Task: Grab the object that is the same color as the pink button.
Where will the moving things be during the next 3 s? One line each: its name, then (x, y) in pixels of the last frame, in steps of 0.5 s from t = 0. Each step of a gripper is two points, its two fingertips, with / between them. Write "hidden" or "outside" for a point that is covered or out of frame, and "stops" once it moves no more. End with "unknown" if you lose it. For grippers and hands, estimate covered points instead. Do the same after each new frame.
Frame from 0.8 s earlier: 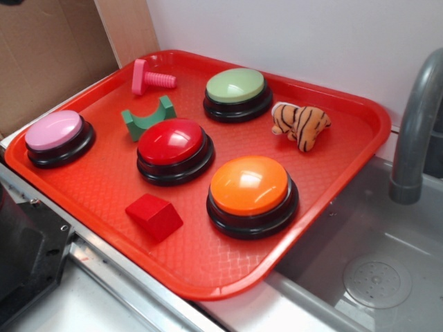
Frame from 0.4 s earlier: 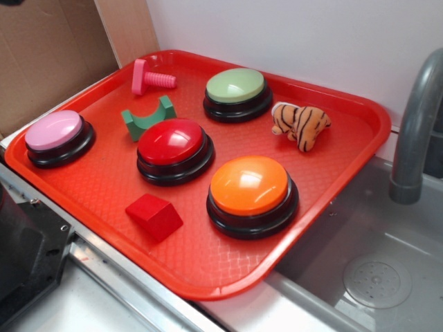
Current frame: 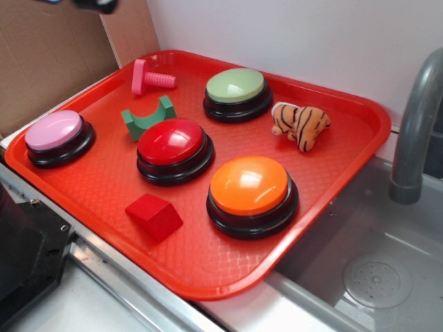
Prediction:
pink toy bolt: (151, 78) (151, 78) (150, 78) (149, 76) (148, 75) (143, 74) (136, 73)
robot's right gripper: (62, 7)/(105, 15) (123, 25)/(167, 33) (123, 45)/(165, 55) (117, 56)/(157, 68) (122, 73)/(156, 85) (134, 82)/(151, 88) (129, 75)/(147, 81)

